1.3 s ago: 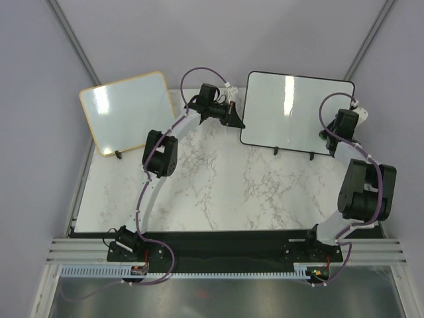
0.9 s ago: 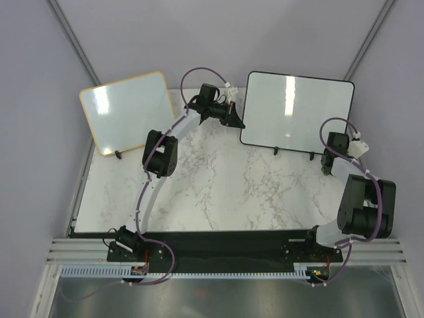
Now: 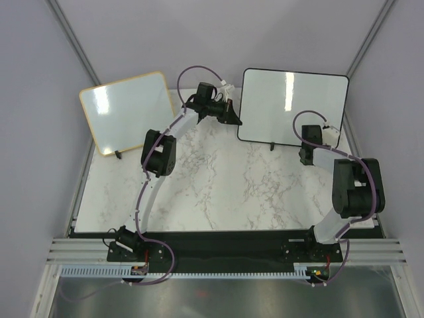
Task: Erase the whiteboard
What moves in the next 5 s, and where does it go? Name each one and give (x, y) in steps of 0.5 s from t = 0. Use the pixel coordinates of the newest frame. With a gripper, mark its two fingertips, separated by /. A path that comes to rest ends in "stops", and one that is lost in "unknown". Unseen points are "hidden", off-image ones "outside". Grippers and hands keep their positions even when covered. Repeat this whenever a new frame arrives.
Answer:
green eraser: hidden hidden (295, 156) (295, 156) (294, 157) (290, 158) (283, 163) (273, 170) (264, 175) stops
robot's left gripper: (242, 123)/(242, 123) (241, 121)/(241, 121) (239, 123)/(240, 123) (237, 122)/(241, 124) (232, 123)/(242, 126) (224, 119)/(235, 125) (206, 124)/(218, 130) (175, 137)/(188, 143) (155, 158)/(170, 165) (138, 171)/(158, 179) (126, 173)/(149, 179)
robot's right gripper: (308, 156)/(311, 159) (300, 152)/(304, 155) (300, 152)/(304, 155) (299, 153)/(303, 155) (298, 154)/(302, 156) (290, 153)/(294, 155) (287, 156)/(291, 158) (267, 166)/(271, 166) (256, 172)/(276, 170) (299, 161)/(321, 170) (316, 165)/(335, 179)

